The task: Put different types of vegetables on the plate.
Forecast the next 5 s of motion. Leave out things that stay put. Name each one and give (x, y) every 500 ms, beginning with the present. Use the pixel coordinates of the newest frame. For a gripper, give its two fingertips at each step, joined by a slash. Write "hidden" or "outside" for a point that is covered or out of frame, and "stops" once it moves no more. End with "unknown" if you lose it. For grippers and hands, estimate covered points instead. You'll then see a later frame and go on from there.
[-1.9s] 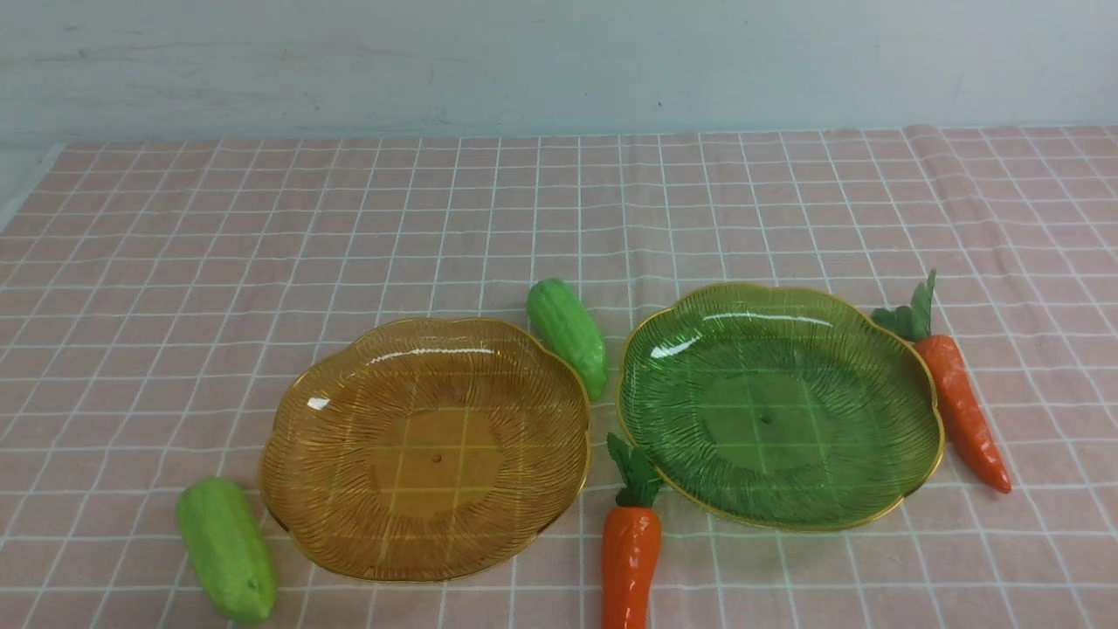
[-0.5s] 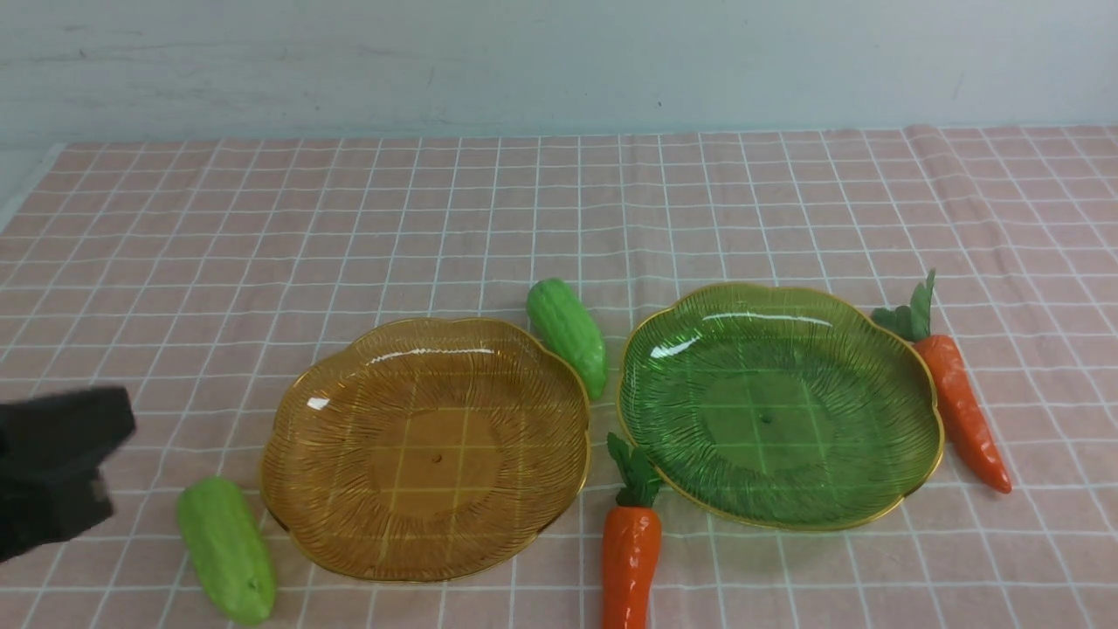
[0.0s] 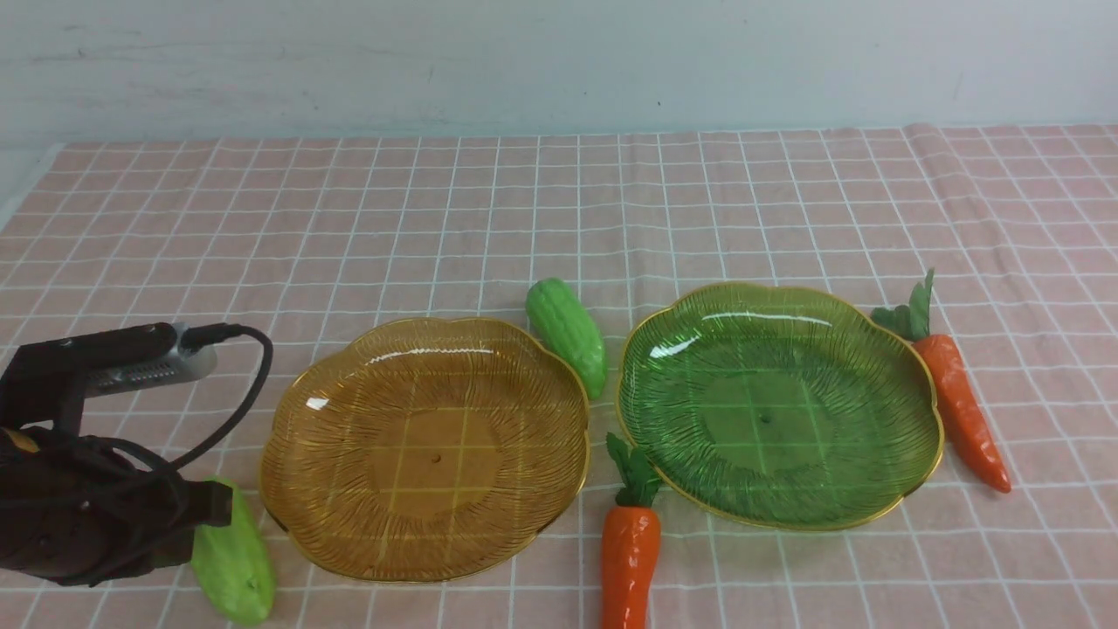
green gourd: (225, 549) (225, 549) (283, 471) (336, 416) (373, 453) (403, 482) stops
green gourd: (568, 334) (568, 334) (568, 334) (568, 334) (568, 334) (567, 335) (561, 339) (585, 335) (566, 199) (488, 355) (430, 484)
robot's left gripper: (177, 537)/(177, 537) (158, 533)/(238, 516) (184, 551)/(229, 540) (318, 410)/(359, 405) (384, 428)/(461, 422) (479, 234)/(545, 221) (522, 286)/(582, 272) (565, 278)/(595, 270) (569, 135)/(601, 129) (477, 263)/(516, 270) (451, 405)/(489, 416)
robot's right gripper: outside outside outside outside (1112, 424)/(1112, 424) (1111, 428)/(1111, 428) outside (1115, 450)/(1115, 450) (1115, 453)/(1115, 453) outside (1006, 456)/(1053, 458)

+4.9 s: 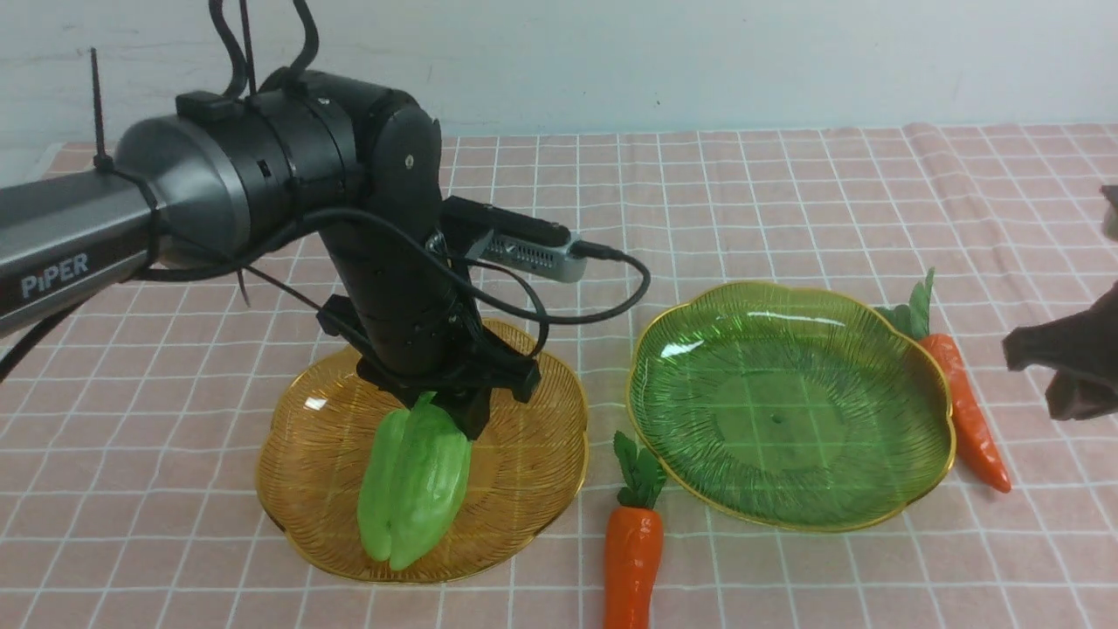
green gourd: (426, 480) (447, 498) (482, 482) stops
orange carrot with leaves: (950, 386) (950, 386) (987, 370) (839, 358) (778, 366) (777, 387) (776, 408) stops
orange carrot with leaves: (634, 543) (634, 543) (634, 543) (634, 543) (632, 545) (627, 546) (623, 548) (695, 462) (850, 400) (869, 394) (851, 400)
robot's left gripper: (448, 400)/(485, 410) (444, 388)/(505, 405) (354, 254)/(354, 254) (240, 204)/(240, 204) (74, 483)/(74, 483) (43, 577)/(43, 577) (42, 579)/(42, 579) (43, 579)/(43, 579) (43, 579)/(43, 579) (45, 578)/(45, 578) (75, 474)/(75, 474)
robot's right gripper: (1037, 426)/(1062, 427) (962, 473)/(1015, 476) (987, 345)/(1017, 350) (801, 407)/(838, 409) (707, 522)/(771, 513) (613, 614)/(679, 599) (617, 623)/(653, 615) (677, 528)/(716, 517) (869, 384)/(909, 385) (875, 376)/(941, 373) outside

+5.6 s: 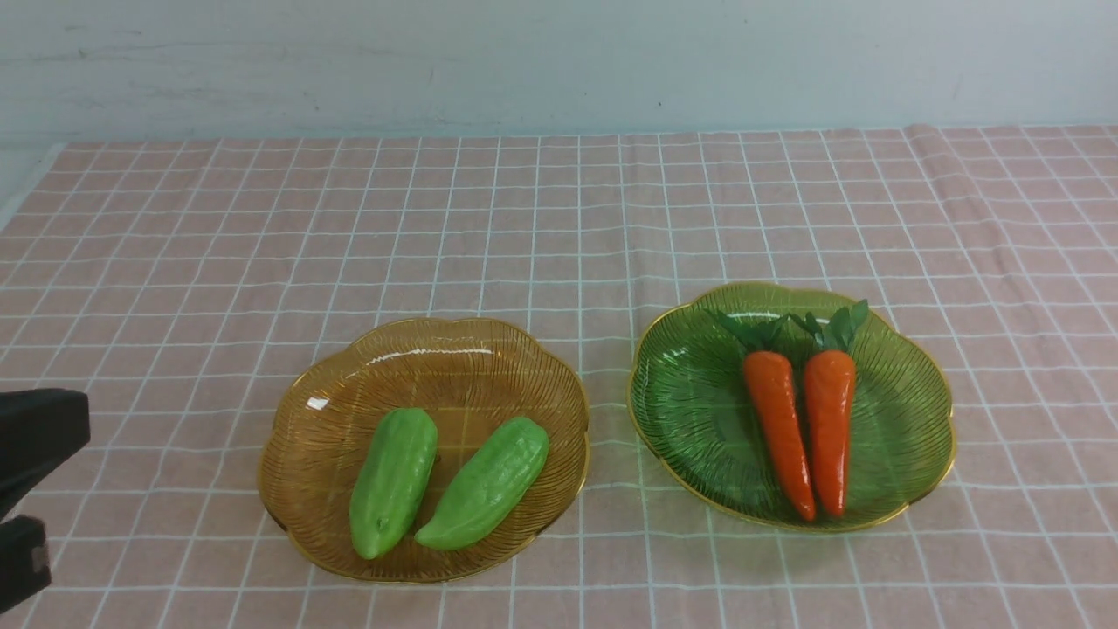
robot's left gripper: (63, 396)/(63, 396) outside outside outside outside stops

